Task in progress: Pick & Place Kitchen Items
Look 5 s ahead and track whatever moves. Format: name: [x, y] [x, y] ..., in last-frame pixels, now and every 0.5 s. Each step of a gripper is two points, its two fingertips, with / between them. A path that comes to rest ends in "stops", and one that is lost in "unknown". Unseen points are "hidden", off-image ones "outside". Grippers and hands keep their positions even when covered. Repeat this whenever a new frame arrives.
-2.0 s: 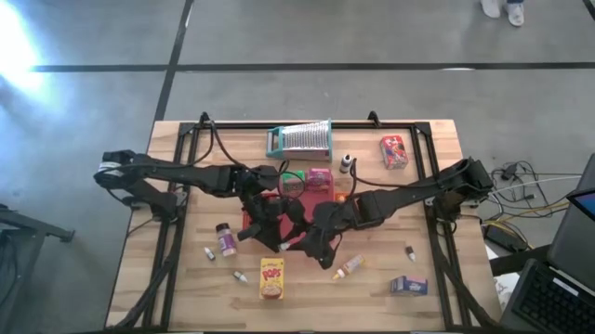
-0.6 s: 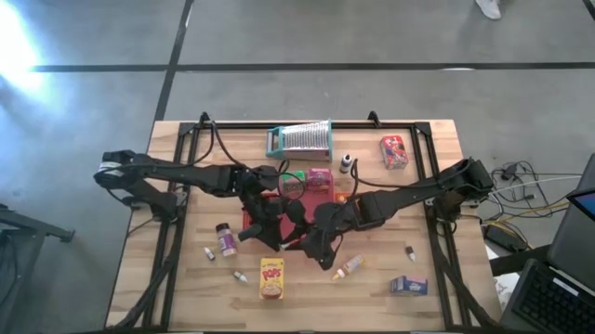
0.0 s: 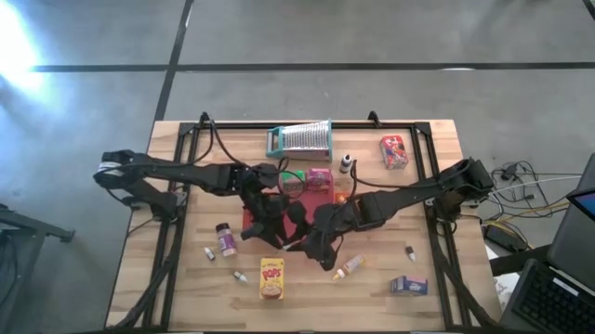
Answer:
small white-capped bottle: [285, 247] [319, 236] [349, 214] [357, 206] stops
robot's left gripper: [286, 241]/[281, 248] [279, 200]/[277, 212] [278, 189]/[276, 201] stops
robot's right gripper: [287, 250]/[285, 247] [319, 243]/[317, 240] [350, 217]/[350, 214] [360, 211]/[360, 208] [360, 203]/[360, 200] [359, 205]/[359, 202] [358, 207]/[359, 204] [357, 210]/[358, 207] [355, 204]/[356, 201] stops

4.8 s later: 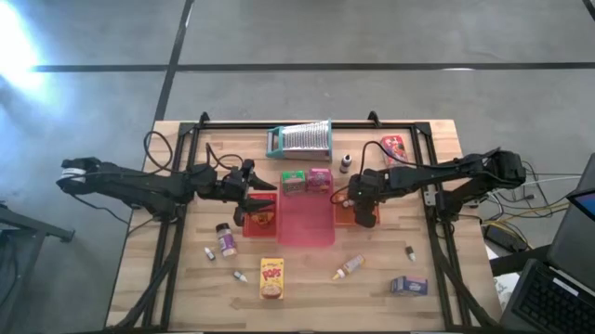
small white-capped bottle: [240, 276] [240, 276] [240, 276] [240, 276] [240, 276] hidden hidden hidden hidden hidden [268, 273]
robot's left gripper: [277, 189]/[275, 202] [277, 189]/[275, 202] [277, 192]/[275, 203] [264, 208]/[262, 221] [245, 230]/[242, 244] [240, 253]/[236, 266] [238, 265]/[234, 279] [239, 267]/[234, 280] [238, 270]/[234, 280] [238, 275]/[236, 281] [256, 276]/[254, 283]
robot's right gripper: [356, 206]/[357, 201] [355, 206]/[356, 197] [357, 194]/[357, 188] [360, 170]/[360, 169] [359, 161]/[359, 161] [358, 160]/[358, 160] [358, 160]/[358, 160] [358, 160]/[358, 160] [358, 160]/[358, 160] [358, 161]/[358, 161] [344, 189]/[344, 189]

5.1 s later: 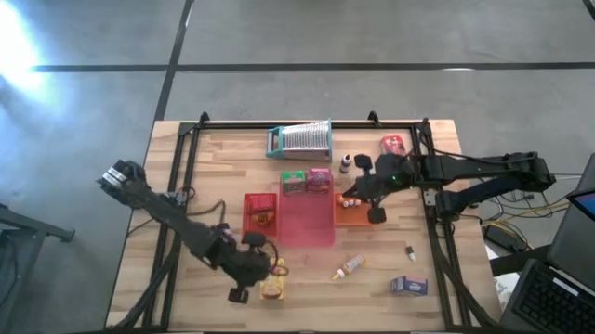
small white-capped bottle: [268, 273] [296, 230] [318, 213] [333, 211] [340, 205] [347, 199] [347, 199] [350, 200] [355, 202] [360, 205] [361, 203]
robot's left gripper: [264, 272]/[262, 279] [293, 216]/[295, 222] [316, 214]/[317, 220] [333, 207]/[334, 213] [341, 199]/[342, 206] [345, 195]/[346, 201] [345, 195]/[346, 201] [340, 195]/[341, 203] [320, 186]/[322, 196] [313, 183]/[316, 192] [311, 183]/[313, 192]
robot's right gripper: [343, 196]/[343, 196] [344, 200]/[344, 200] [344, 205]/[344, 198] [349, 214]/[347, 201] [349, 213]/[348, 202] [348, 206]/[347, 196] [347, 203]/[347, 198] [348, 203]/[348, 198] [358, 206]/[358, 202] [365, 204]/[365, 200] [367, 204]/[368, 201]

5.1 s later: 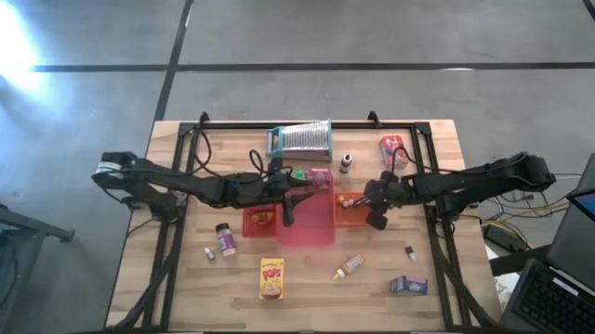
robot's left gripper: [311, 183]/[313, 192] [311, 182]/[313, 192] [312, 181]/[314, 190] [312, 180]/[314, 190] [312, 180]/[314, 190] [312, 180]/[314, 190] [297, 182]/[300, 191] [287, 184]/[289, 193] [282, 183]/[284, 192] stops
robot's right gripper: [366, 204]/[367, 201] [364, 204]/[365, 201] [364, 206]/[365, 203] [362, 208]/[363, 205] [360, 209]/[362, 204] [362, 210]/[364, 202] [371, 190]/[373, 183] [382, 164]/[391, 158] [379, 142]/[392, 136] [379, 141]/[395, 134] [370, 134]/[387, 127]

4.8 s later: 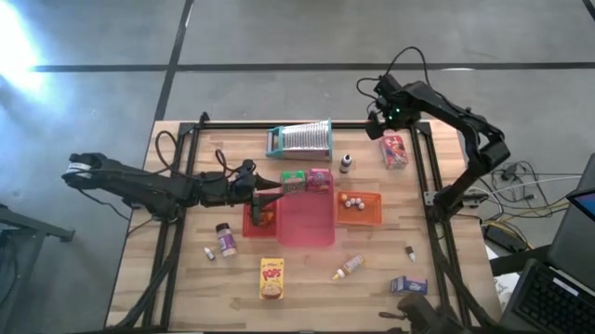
robot's right gripper: [376, 136]/[393, 129] [371, 131]/[389, 124] [362, 134]/[378, 126] [359, 131]/[375, 123] [369, 140]/[386, 131] [383, 153]/[402, 145] [381, 152]/[400, 146] [382, 147]/[401, 143] stops

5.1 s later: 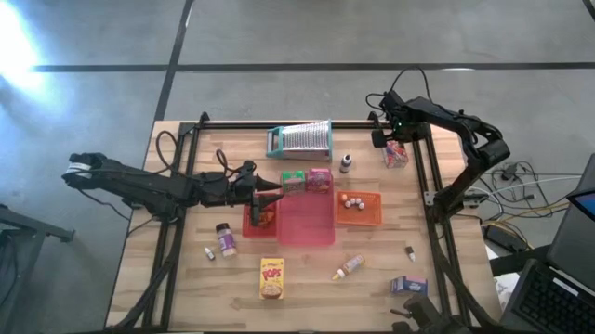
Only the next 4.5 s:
red cereal box: [393, 152] [393, 152] [391, 153] [390, 154] [389, 155] [388, 155] [387, 150] [385, 143] [375, 160] [358, 183]
robot's left gripper: [282, 186]/[283, 195] [282, 187]/[283, 196] [282, 187]/[283, 196] [282, 189]/[283, 197] [282, 189]/[283, 197] [282, 189]/[283, 197] [282, 189]/[283, 197] [282, 188]/[283, 197] [295, 178]/[297, 186] [316, 177]/[318, 183]
robot's right gripper: [383, 146]/[404, 143] [383, 150]/[403, 146] [380, 157]/[400, 153] [379, 162]/[399, 157] [377, 163]/[397, 158] [378, 163]/[395, 158] [380, 159]/[395, 154] [378, 153]/[391, 146] [369, 173]/[376, 157] [356, 200]/[361, 181]

